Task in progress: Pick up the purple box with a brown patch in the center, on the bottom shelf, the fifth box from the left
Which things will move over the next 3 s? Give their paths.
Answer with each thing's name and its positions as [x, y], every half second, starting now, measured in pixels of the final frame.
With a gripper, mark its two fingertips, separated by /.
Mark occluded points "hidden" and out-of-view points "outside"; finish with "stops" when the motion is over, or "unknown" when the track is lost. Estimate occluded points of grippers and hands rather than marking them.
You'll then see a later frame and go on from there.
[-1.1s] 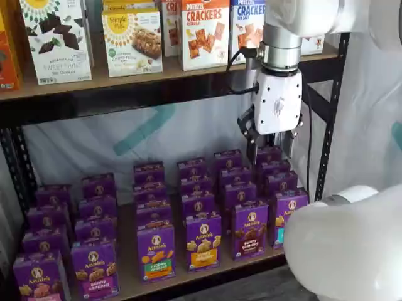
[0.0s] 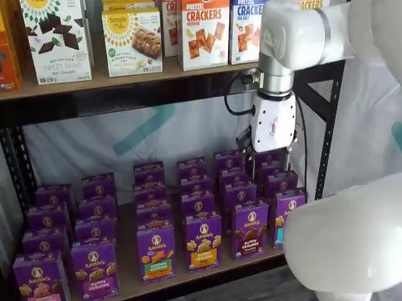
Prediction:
robot gripper: [251, 177]/[285, 172] [246, 194]/[278, 189] [242, 210]/[272, 205] [241, 222]/[270, 218] [240, 229]/[268, 224] [239, 232]/[268, 227] [237, 229]/[266, 224]

